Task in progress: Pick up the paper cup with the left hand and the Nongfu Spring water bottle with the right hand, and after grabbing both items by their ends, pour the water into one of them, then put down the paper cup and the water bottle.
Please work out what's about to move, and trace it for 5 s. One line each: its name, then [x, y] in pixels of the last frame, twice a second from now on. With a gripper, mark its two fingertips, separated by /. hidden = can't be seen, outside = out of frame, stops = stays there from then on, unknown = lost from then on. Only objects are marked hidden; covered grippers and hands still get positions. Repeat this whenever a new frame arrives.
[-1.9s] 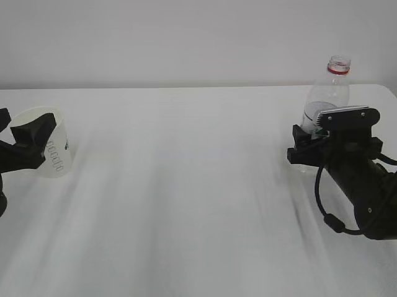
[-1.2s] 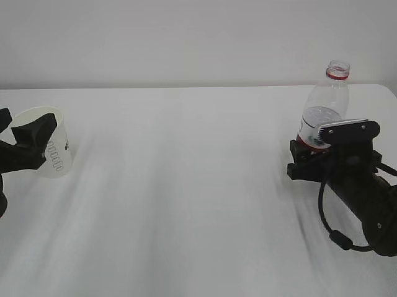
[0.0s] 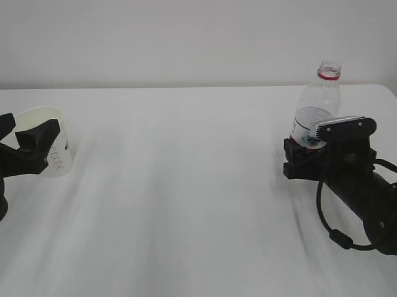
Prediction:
robot's left gripper: [17, 121]/[53, 125] [19, 121]/[56, 126] [19, 121]/[56, 126] [19, 121]/[56, 126] [19, 121]/[56, 126] [19, 123]/[56, 128] [20, 125]/[56, 130] outside/[39, 109] outside outside outside
robot's right gripper: [289, 146]/[321, 139] [287, 141]/[319, 135] [286, 130]/[319, 125] [288, 119]/[321, 114] [296, 99]/[331, 94] [298, 84]/[334, 78] [313, 66]/[353, 59] [327, 63]/[370, 52] [352, 61]/outside outside outside

